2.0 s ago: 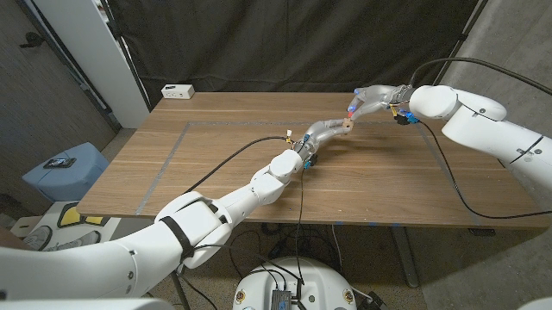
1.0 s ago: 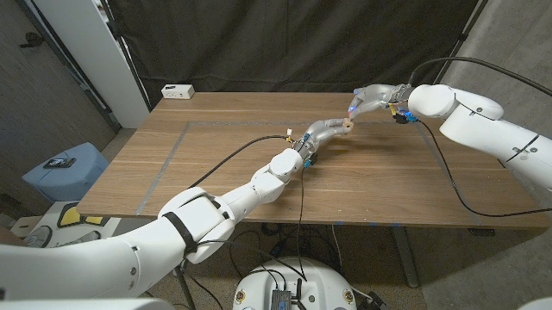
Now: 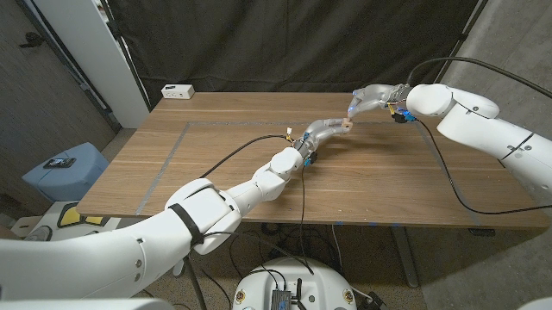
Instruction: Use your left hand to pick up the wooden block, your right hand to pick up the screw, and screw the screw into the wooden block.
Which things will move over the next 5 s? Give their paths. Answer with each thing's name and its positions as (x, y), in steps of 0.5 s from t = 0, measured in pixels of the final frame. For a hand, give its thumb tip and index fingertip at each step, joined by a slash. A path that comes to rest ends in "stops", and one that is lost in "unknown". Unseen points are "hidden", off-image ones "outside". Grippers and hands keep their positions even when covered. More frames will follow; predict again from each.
right robot hand: (349, 116)/(349, 113) (348, 116)/(349, 114) (347, 118)/(351, 114) (346, 119)/(352, 115) (344, 117)/(352, 113) (340, 115)/(353, 112) (338, 112)/(352, 111) (338, 112)/(351, 111) (341, 113)/(348, 110) (343, 118)/(347, 110) (347, 120)/(347, 111)

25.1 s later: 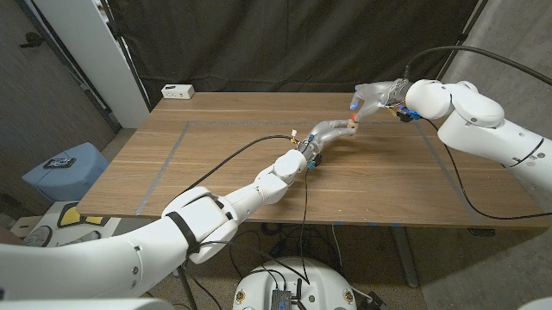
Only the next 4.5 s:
right robot hand: (356, 119)/(352, 108) (357, 121)/(354, 110) (358, 122)/(354, 112) (359, 123)/(355, 113) (360, 124)/(356, 115) (359, 124)/(357, 115) stops

